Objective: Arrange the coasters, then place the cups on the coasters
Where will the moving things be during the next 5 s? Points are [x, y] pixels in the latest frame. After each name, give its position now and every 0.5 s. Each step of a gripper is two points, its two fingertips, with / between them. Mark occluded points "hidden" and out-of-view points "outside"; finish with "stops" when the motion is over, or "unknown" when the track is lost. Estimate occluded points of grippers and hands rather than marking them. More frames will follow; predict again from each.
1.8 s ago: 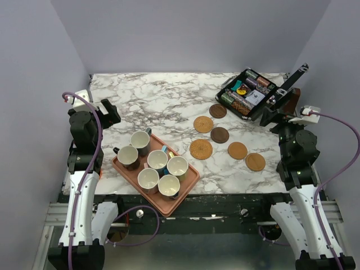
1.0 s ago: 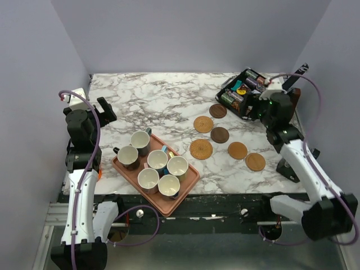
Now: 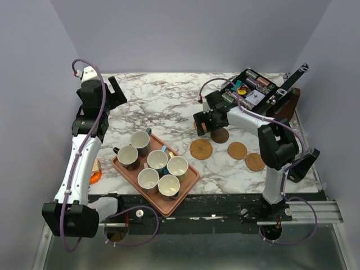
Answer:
small woven coaster: [203, 124] [202, 124] [198, 119] [195, 116] [193, 113] [193, 113] [193, 112] [193, 110] hidden hidden [178, 99]
robot's left gripper: [101, 99]/[120, 91] [100, 102]/[120, 94] [99, 100]/[118, 91] [98, 101]/[118, 92] [136, 98]/[155, 94] [179, 104]/[195, 108] [183, 116]/[197, 122] [183, 114]/[197, 119] [176, 106]/[188, 109] [169, 103]/[184, 105] [169, 94]/[185, 96]
robot's right gripper: [199, 134]/[212, 129] [200, 132]/[213, 126] [195, 126]/[208, 121] [191, 121]/[204, 115] [194, 117]/[209, 112] [214, 111]/[232, 111] [224, 117]/[242, 118] [224, 116]/[242, 117] [224, 116]/[242, 117] [217, 114]/[234, 115] [217, 112]/[232, 113]

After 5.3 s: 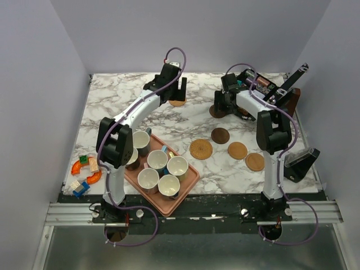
dark wooden coaster: [218, 111] [210, 109] [202, 106] [201, 105] [199, 105] [194, 105] stops
large woven coaster: [201, 149] [201, 149] [201, 149] [201, 149] [201, 149] [201, 149] [201, 149] [201, 149] [201, 149] [200, 147] [194, 139]
robot's left gripper: [164, 95]/[181, 97] [156, 107]/[174, 109] [154, 108]/[171, 110] [152, 107]/[170, 108] [152, 107]/[170, 108] [152, 107]/[170, 108] [152, 108]/[170, 109] [152, 108]/[170, 109] [151, 108]/[169, 109] [149, 112]/[167, 113] [143, 114]/[161, 113]
robot's right gripper: [215, 113]/[226, 114] [208, 113]/[217, 114] [195, 114]/[207, 113] [204, 108]/[218, 108] [198, 107]/[210, 107] [190, 111]/[200, 110] [189, 112]/[201, 110] [194, 111]/[207, 110] [200, 128]/[213, 121] [197, 152]/[205, 145] [189, 138]/[196, 132]

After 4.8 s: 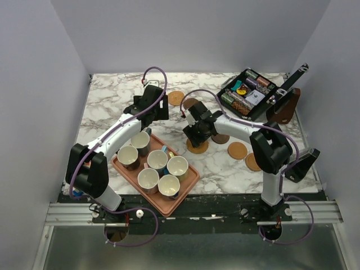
large woven coaster: [197, 144] [188, 132] [187, 129] [187, 129] [181, 122] [178, 118] stops
dark wooden coaster: [220, 135] [220, 135] [220, 135] [220, 135] [220, 135] [220, 135] [220, 135] [220, 135] [220, 135] [215, 133] [206, 129]
robot's left gripper: [144, 114]/[163, 114] [141, 114]/[159, 112] [140, 113]/[158, 112] [140, 113]/[159, 112] [139, 113]/[157, 112] [135, 115]/[154, 114] [136, 115]/[154, 113] [137, 114]/[155, 112] stops
robot's right gripper: [194, 146]/[202, 139] [185, 133]/[192, 127] [186, 133]/[198, 124] [193, 143]/[201, 136] [186, 131]/[192, 126] [184, 126]/[191, 121] [183, 125]/[192, 119] [200, 125]/[214, 119] [215, 145]/[230, 141] [213, 141]/[225, 137] [202, 139]/[212, 133]

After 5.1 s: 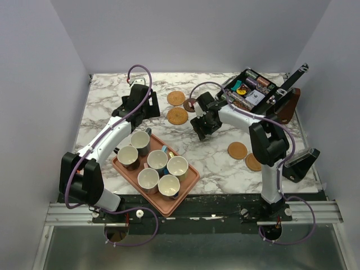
light wooden coaster: [237, 150] [237, 150] [237, 150] [237, 150] [237, 150] [237, 150] [230, 146] [218, 140] [213, 136] stops
light wooden coaster: [255, 162] [255, 162] [255, 162] [255, 162] [255, 162] [255, 162] [248, 156] [242, 151] stops
robot's left gripper: [136, 113]/[155, 110] [136, 113]/[155, 110] [135, 113]/[154, 110] [135, 114]/[154, 110] [136, 115]/[154, 112] [136, 117]/[154, 115] stops
robot's right gripper: [200, 140]/[210, 134] [205, 133]/[219, 129] [202, 129]/[213, 126] [199, 130]/[210, 126] [225, 135]/[241, 136] [233, 151]/[250, 155] [227, 147]/[240, 150] [213, 140]/[226, 142] [211, 136]/[225, 138] [233, 142]/[250, 147] [238, 148]/[255, 153]

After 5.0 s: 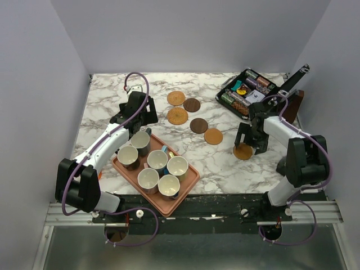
light wooden coaster: [242, 151] [241, 151] [237, 150] [237, 150] [232, 150] [226, 151] [221, 152] [216, 154] [209, 155] [208, 154] [204, 151]
robot's right gripper: [238, 148]/[255, 153] [235, 148]/[252, 154] [233, 147]/[247, 153] [231, 147]/[247, 153] [228, 150]/[241, 152] [221, 152]/[234, 152] [219, 146]/[231, 146] [209, 154]/[219, 153] [212, 159]/[225, 155] [212, 163]/[221, 159] [205, 157]/[213, 153]

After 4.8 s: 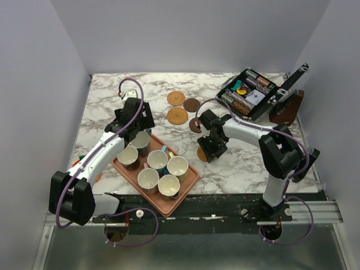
light wooden coaster: [206, 153] [201, 147] [196, 142] stops
grey mug: [141, 142] [141, 142] [141, 142] [141, 142] [141, 142] [141, 142] [141, 142] [142, 140] [144, 126] [154, 107] [168, 101]
robot's left gripper: [131, 124]/[149, 120] [131, 124]/[149, 120] [131, 123]/[149, 119] [130, 122]/[149, 118] [143, 120]/[161, 120] [128, 130]/[148, 129] [124, 138]/[135, 136] [133, 135]/[133, 135] [134, 126]/[134, 126] [144, 99]/[144, 99] [164, 95]/[164, 95]
robot's right gripper: [209, 161]/[217, 157] [202, 152]/[209, 148] [200, 149]/[207, 144] [195, 142]/[208, 135] [187, 126]/[200, 120] [192, 125]/[206, 120] [192, 127]/[206, 121] [193, 126]/[207, 121] [196, 120]/[210, 116] [187, 93]/[200, 91] [173, 99]/[182, 97]

